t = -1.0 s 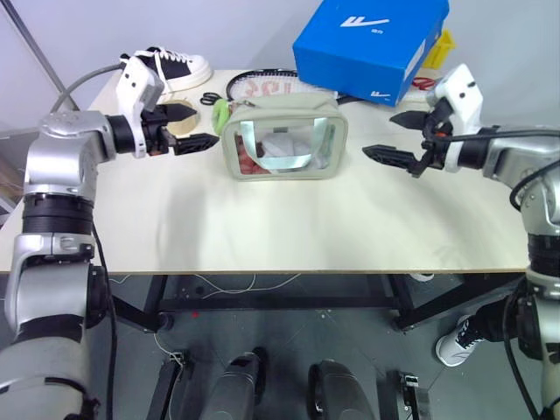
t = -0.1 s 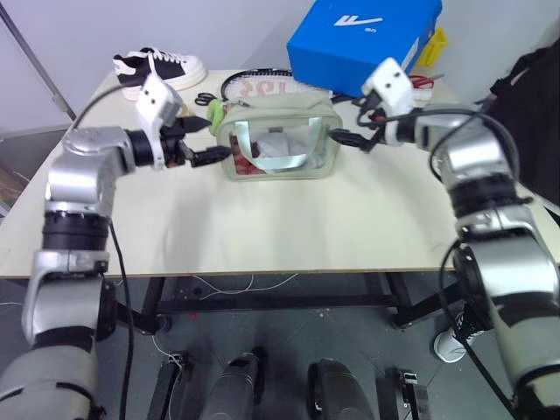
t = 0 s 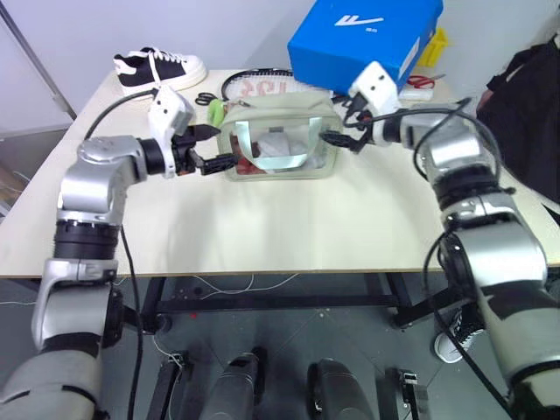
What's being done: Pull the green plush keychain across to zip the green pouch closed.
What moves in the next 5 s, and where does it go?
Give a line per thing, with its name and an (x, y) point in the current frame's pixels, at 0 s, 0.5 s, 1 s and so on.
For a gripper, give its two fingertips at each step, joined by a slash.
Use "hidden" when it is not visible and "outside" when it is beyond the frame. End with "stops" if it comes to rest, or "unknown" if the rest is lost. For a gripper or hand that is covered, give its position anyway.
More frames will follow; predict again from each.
green pouch with clear window: (279, 137) (279, 150) (279, 162) (278, 172) (275, 175) (278, 176) (282, 178) stops
green plush keychain: (216, 116) (215, 124) (214, 132) (212, 140) (208, 145) (211, 145) (216, 144) (220, 141) (220, 134) (250, 132) (260, 133)
left gripper: (239, 159)/(221, 131) (232, 158)/(211, 131) (224, 157)/(201, 131) (220, 158)/(194, 132) (204, 156)/(177, 131) (209, 151)/(184, 129) (216, 150)/(194, 133) (221, 144)/(208, 135) (218, 139)/(215, 134) (250, 132)/(245, 126) (222, 119)/(209, 93)
right gripper: (318, 135)/(341, 105) (324, 146)/(343, 123) (330, 157)/(344, 142) (334, 166)/(346, 157) (336, 161)/(343, 136) (318, 159)/(324, 135) (316, 172)/(322, 156) (315, 179)/(320, 169) (313, 178)/(318, 168) stops

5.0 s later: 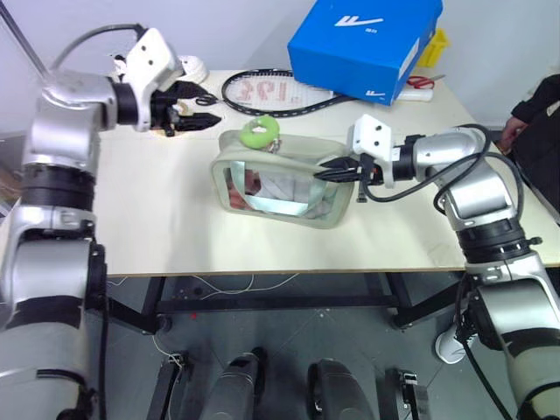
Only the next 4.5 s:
green pouch with clear window: (283, 180) (285, 180) (287, 178) (290, 180) (293, 180) (295, 178) (311, 171) (310, 176) (302, 184) (304, 184)
green plush keychain: (260, 133) (263, 131) (265, 132) (268, 136) (277, 135) (282, 129) (302, 115) (300, 121) (296, 129) (354, 109)
left gripper: (222, 119)/(209, 93) (232, 159)/(222, 140) (232, 164)/(226, 157) (234, 167)/(230, 162) (237, 168)/(233, 163) (239, 167)/(235, 162) (249, 166)/(246, 161) (251, 172)/(247, 166) (244, 176)/(239, 170) (245, 177)/(241, 171)
right gripper: (312, 175)/(318, 165) (314, 174)/(320, 163) (317, 170)/(323, 159) (294, 118)/(305, 95) (267, 134)/(285, 113) (269, 136)/(281, 124) (291, 123)/(297, 117) (290, 129)/(296, 123) (284, 137)/(291, 129) (342, 119)/(350, 111)

